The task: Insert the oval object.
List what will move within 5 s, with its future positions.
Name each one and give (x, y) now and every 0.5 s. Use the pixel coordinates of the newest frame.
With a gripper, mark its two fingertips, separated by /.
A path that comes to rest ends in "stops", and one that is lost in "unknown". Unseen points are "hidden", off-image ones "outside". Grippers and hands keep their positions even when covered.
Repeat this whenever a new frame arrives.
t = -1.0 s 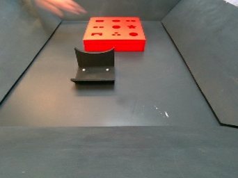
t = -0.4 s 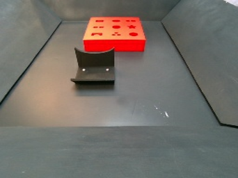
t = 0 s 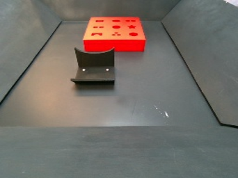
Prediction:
brown oval peg: hidden hidden (126, 4) (122, 4) (118, 3) (113, 5) (115, 7) (113, 9) (115, 9) stops

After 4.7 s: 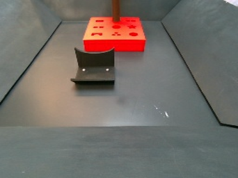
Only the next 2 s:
robot gripper: outside outside (117, 0)/(113, 0) (116, 5)/(112, 4) (115, 6)/(112, 4)

